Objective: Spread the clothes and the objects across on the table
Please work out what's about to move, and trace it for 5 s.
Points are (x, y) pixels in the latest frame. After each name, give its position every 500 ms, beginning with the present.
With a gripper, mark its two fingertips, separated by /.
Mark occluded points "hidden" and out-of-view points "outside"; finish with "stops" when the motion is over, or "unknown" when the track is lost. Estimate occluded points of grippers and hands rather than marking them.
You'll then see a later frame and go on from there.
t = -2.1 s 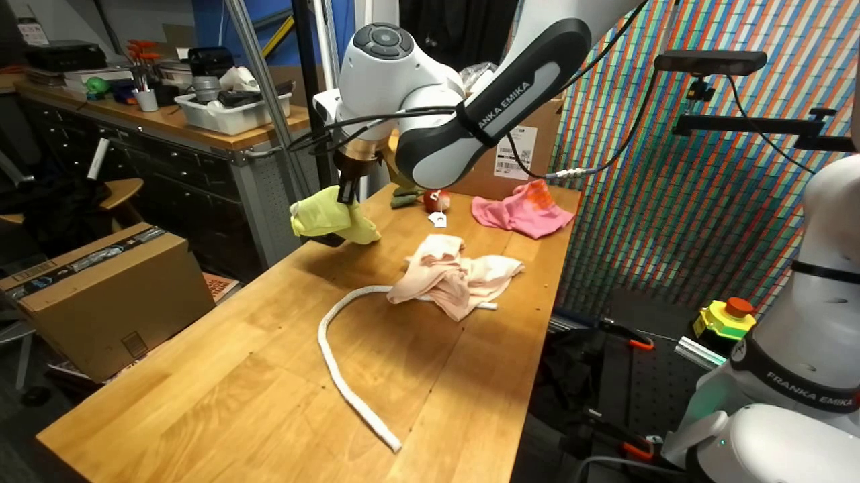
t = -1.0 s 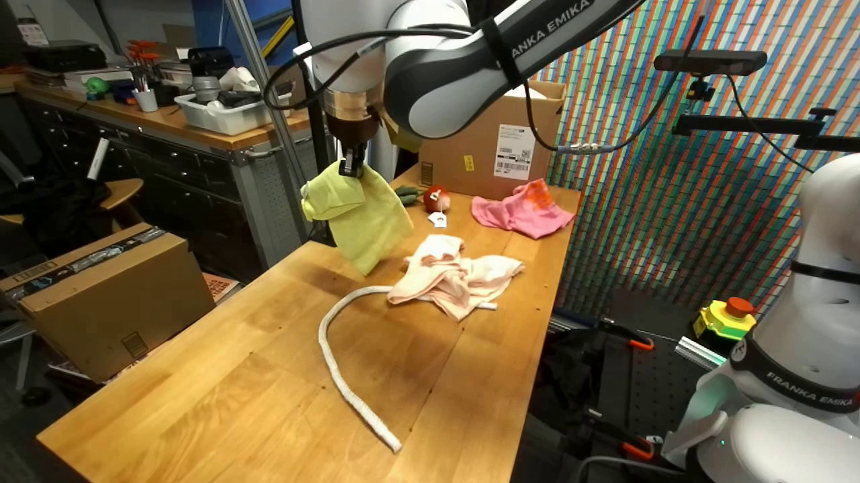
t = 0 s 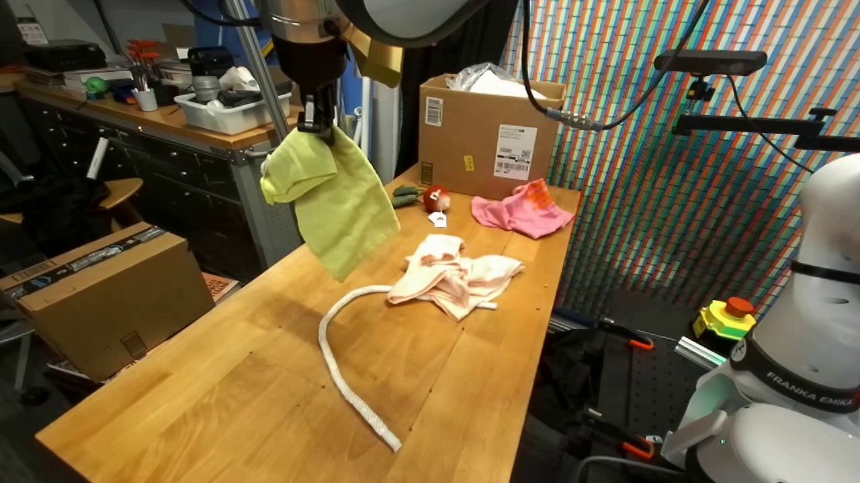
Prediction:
yellow-green cloth: (332, 199) (299, 215) (255, 229) (230, 251) (221, 271) (214, 295) (208, 318) (206, 334) (208, 352) (232, 383) (233, 385)
gripper: (326, 136)/(326, 139) (295, 151)/(295, 153) (253, 164)/(252, 166) (228, 191)/(226, 193) (212, 210)/(210, 211) (195, 233)/(192, 234) (189, 261)/(186, 262) (185, 289)/(182, 290) (193, 309)/(190, 310) (221, 324)/(195, 335) (268, 306)/(228, 335)

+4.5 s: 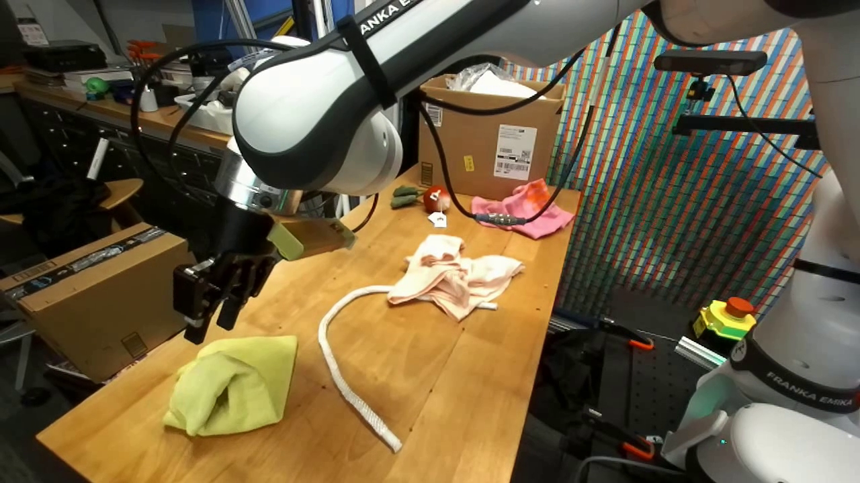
gripper: (223, 324)/(195, 336) (273, 304)/(234, 333) (333, 262)/(309, 297) (365, 258)/(346, 296) (385, 259)/(370, 296) (405, 251)/(394, 285) (425, 248)/(414, 280) (443, 244)/(430, 274) (456, 238)/(442, 268) (463, 244)/(448, 272) (462, 250)/(445, 277)

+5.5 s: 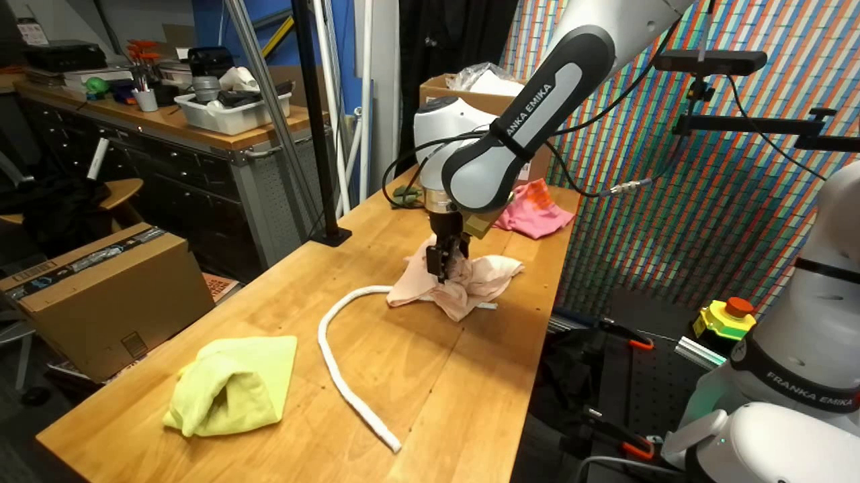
pale peach cloth: (453, 276) (453, 277) (454, 279) (452, 277) (447, 274) (439, 266) (430, 248) (425, 233) (419, 232) (414, 238) (408, 251)
gripper: (462, 257)/(444, 281) (461, 267)/(441, 287) (458, 274)/(445, 286) (450, 277)/(446, 280) (443, 269)/(440, 272) (432, 254)/(429, 258) (426, 224)/(422, 227) (426, 203)/(423, 207) (420, 203)/(416, 207) (411, 208)/(407, 211) (414, 206)/(401, 218)

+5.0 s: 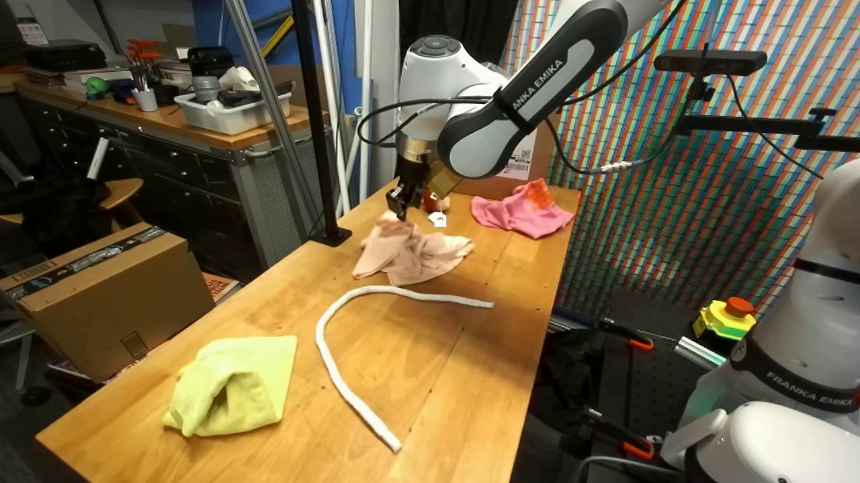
gripper: (414, 206)/(401, 218) (423, 199)/(399, 221) (432, 231)/(410, 255) (437, 250)/(422, 277) (431, 257)/(427, 285) (411, 263)/(410, 291) (393, 274)/(397, 302) (383, 285)/(390, 312) (375, 283)/(383, 310) stops

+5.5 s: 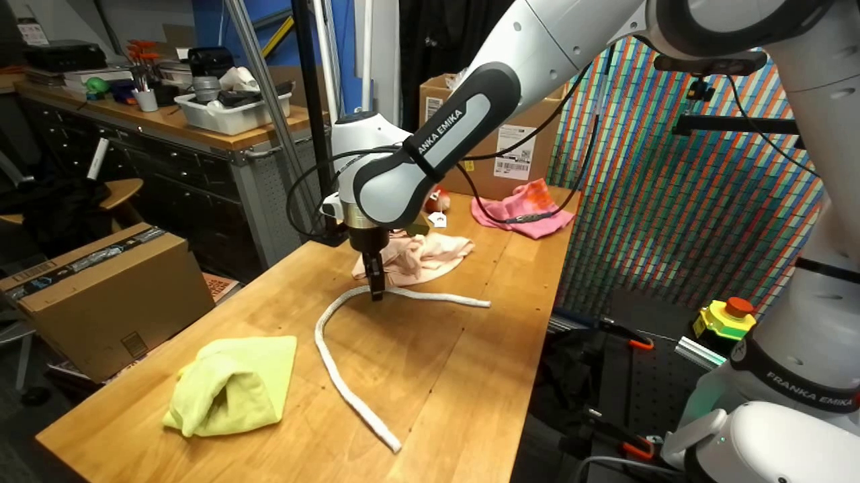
white rope: (372, 349) (371, 351) (372, 355) (376, 364) (380, 373) (378, 376) stops
gripper: (374, 285)/(378, 298) (375, 288)/(376, 291) (375, 291)/(376, 294) (383, 303)/(385, 306) (390, 317)/(391, 320) (392, 327)/(394, 331) (392, 337)/(395, 340) (393, 343)/(400, 351) (391, 327)/(411, 352) (384, 278)/(401, 310) (416, 229)/(428, 261)

